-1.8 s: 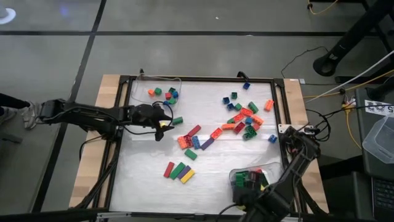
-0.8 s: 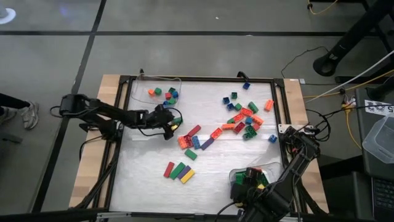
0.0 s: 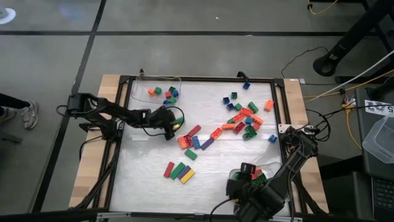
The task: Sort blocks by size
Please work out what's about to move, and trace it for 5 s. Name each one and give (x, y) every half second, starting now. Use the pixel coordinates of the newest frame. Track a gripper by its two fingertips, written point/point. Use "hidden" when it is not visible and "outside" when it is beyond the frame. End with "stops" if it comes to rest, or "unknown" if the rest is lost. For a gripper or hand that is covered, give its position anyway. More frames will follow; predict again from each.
green studded brick: (178, 121) (190, 137) (189, 141) (189, 146) (188, 150) (188, 152) (188, 153) (188, 155) (187, 156) hidden hidden
robot's left gripper: (177, 123)/(178, 125) (189, 139)/(189, 141) (187, 152)/(186, 153) (188, 152)/(186, 153) (187, 153)/(186, 154) (187, 153)/(186, 155) (187, 155)/(185, 156) (186, 160)/(185, 161) (186, 159)/(185, 162) (187, 158)/(184, 163) (189, 153)/(186, 158)
robot's right gripper: (233, 188)/(235, 178) (221, 170)/(221, 160) (196, 158)/(194, 149) (191, 158)/(188, 148) (190, 155)/(188, 146) (191, 156)/(188, 146) (191, 158)/(188, 148) (191, 157)/(188, 147) (191, 160)/(189, 154) (205, 164)/(203, 158) (228, 185)/(228, 178)

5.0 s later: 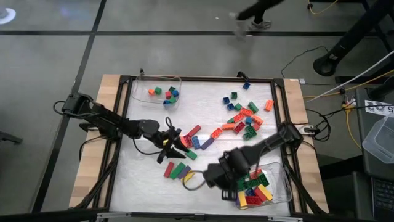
orange studded brick: (182, 142) (182, 142) (182, 142) (182, 142) (182, 142) (182, 142) (182, 142) (182, 142) (182, 142) (180, 138) (178, 135)
red studded brick: (188, 141) (188, 141) (188, 141) (188, 141) (188, 141) (188, 141) (188, 141) (188, 141) (188, 140) (185, 134) (182, 129)
robot's left gripper: (189, 153)/(186, 158) (189, 152)/(186, 158) (186, 150)/(184, 156) (183, 149)/(181, 155) (168, 161)/(166, 166) stops
robot's right gripper: (228, 185)/(228, 178) (248, 196)/(249, 189) (251, 194)/(254, 183) (250, 195)/(254, 184) (220, 178)/(224, 165) (197, 173)/(195, 162) (190, 163)/(194, 153) (191, 159)/(195, 150) (193, 158)/(197, 151) (194, 154)/(194, 153) (193, 156)/(194, 153)

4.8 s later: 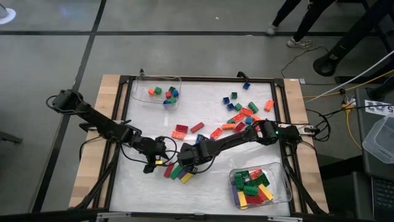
robot's left gripper: (169, 160)/(167, 166) (169, 160)/(167, 166) (169, 160)/(167, 166) (169, 160)/(167, 166) (169, 160)/(167, 166) (169, 159)/(167, 165) (171, 157)/(169, 164) (173, 157)/(171, 163) (176, 150)/(176, 157) (176, 136)/(176, 142) (175, 130)/(176, 136)
robot's right gripper: (194, 155)/(194, 154) (192, 158)/(194, 152) (190, 154)/(193, 147) (191, 153)/(193, 146) (193, 156)/(194, 151) (206, 156)/(207, 151) (220, 179)/(220, 173) (241, 200)/(243, 194) (252, 195)/(255, 189) (250, 195)/(255, 185) (242, 197)/(247, 186)

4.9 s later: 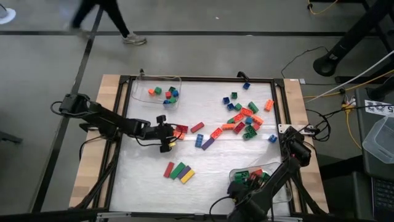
orange studded brick: (178, 135) (180, 134) (181, 140) (181, 142) (181, 142) (182, 142) (184, 143) (184, 144) (184, 144) (185, 143) (193, 151)
robot's left gripper: (175, 131)/(176, 137) (176, 130)/(176, 136) (177, 138)/(176, 144) (179, 138)/(178, 144) (179, 138)/(178, 144) (179, 140)/(178, 146) (183, 141)/(181, 147) (184, 140)/(183, 146) (184, 137)/(183, 145) (183, 138)/(182, 145) (190, 145)/(189, 150)
robot's right gripper: (243, 196)/(249, 185) (239, 199)/(244, 187) (238, 198)/(243, 186) (237, 197)/(241, 185) stops

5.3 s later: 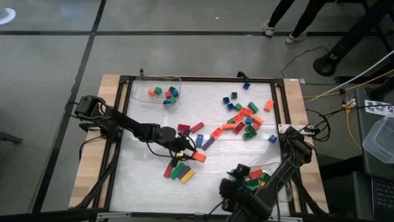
orange studded brick: (199, 157) (199, 161) (199, 165) (200, 166) hidden hidden hidden (237, 195) stops
robot's left gripper: (197, 154)/(195, 159) (201, 162)/(198, 168) (200, 165)/(197, 171) (200, 164)/(197, 171) (201, 156)/(199, 166) (199, 156)/(197, 164) (199, 155)/(196, 163) (198, 154)/(196, 162) (186, 138)/(184, 147) (176, 121)/(176, 129) (173, 119)/(173, 127)
robot's right gripper: (222, 183)/(227, 172) (201, 170)/(207, 159) (201, 172)/(205, 163) (202, 171)/(204, 165) (214, 173)/(216, 166) (239, 190)/(241, 183) (248, 194)/(252, 188) (244, 193)/(250, 182) (222, 130)/(228, 118) (230, 86)/(239, 80) (230, 94)/(239, 91)

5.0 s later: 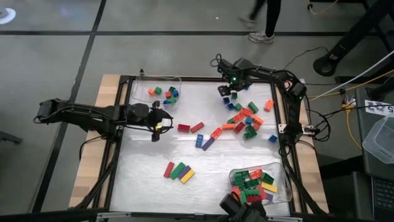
robot's right gripper: (230, 94)/(239, 91) (230, 95)/(239, 93) (224, 101)/(234, 98) (221, 100)/(231, 99) (219, 100)/(229, 98) (215, 94)/(224, 95) (215, 91)/(224, 94) (217, 91)/(222, 93) (214, 95)/(219, 96) (182, 91)/(185, 92) (178, 85)/(182, 85)

